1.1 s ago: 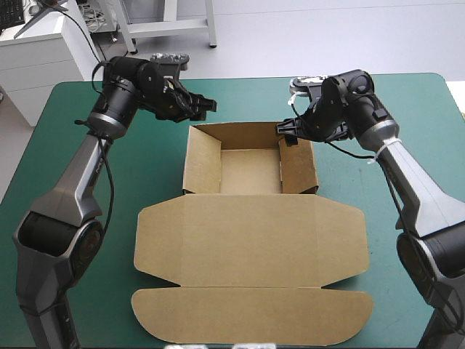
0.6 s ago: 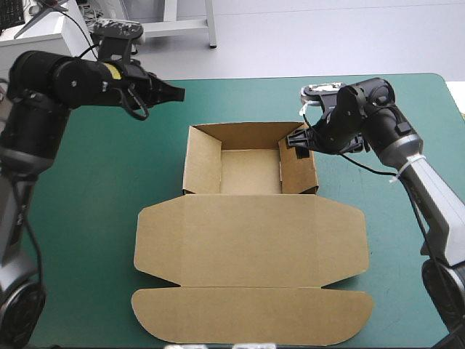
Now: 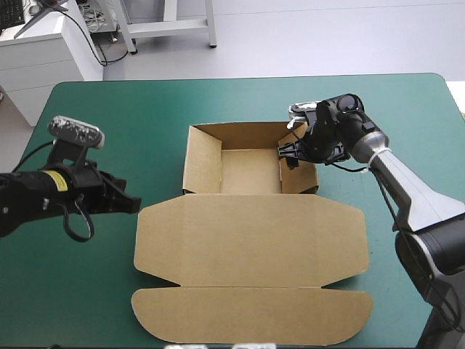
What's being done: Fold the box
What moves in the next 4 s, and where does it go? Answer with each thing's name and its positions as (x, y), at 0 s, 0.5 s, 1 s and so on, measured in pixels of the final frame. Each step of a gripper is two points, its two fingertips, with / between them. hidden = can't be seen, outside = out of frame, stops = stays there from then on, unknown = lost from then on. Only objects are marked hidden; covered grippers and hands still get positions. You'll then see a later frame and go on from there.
brown cardboard box: (251, 234) (254, 233) (296, 217) (333, 215) (371, 213) (397, 212) stops
left gripper: (125, 183)/(139, 206) (109, 249)/(120, 282) (88, 268)/(94, 320) (87, 269)/(93, 322) (87, 270)/(92, 324) (87, 271)/(92, 326) (90, 271)/(92, 328) (98, 271)/(103, 330) (100, 276)/(106, 338)
right gripper: (293, 168)/(317, 161) (302, 169)/(311, 166) (340, 148)/(348, 146) outside outside outside (347, 157)/(366, 145) (349, 225)/(366, 196) (357, 276)/(374, 233)

